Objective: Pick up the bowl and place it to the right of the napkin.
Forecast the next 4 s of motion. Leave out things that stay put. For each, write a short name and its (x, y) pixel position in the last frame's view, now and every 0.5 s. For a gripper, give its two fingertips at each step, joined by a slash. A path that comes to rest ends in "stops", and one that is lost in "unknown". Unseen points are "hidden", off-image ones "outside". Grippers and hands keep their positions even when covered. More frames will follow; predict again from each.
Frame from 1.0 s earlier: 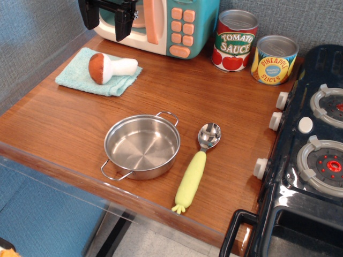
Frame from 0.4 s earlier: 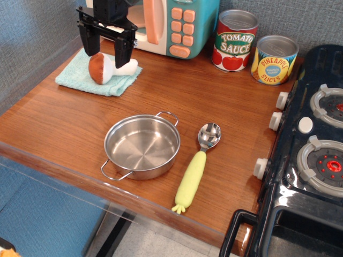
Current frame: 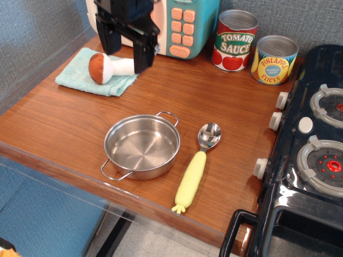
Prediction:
steel bowl with two handles: (142, 147) (142, 147) (142, 147) (150, 147) (159, 127) (170, 107) (180, 87) (181, 89) (182, 91)
black robot gripper: (112, 52)/(141, 72) (112, 106)/(141, 127) (109, 127)/(138, 148) (116, 138)/(127, 146) (124, 114)/(131, 119) (136, 97)/(143, 101) (148, 80)/(154, 83) (148, 75)/(158, 81) (146, 46)/(176, 58)

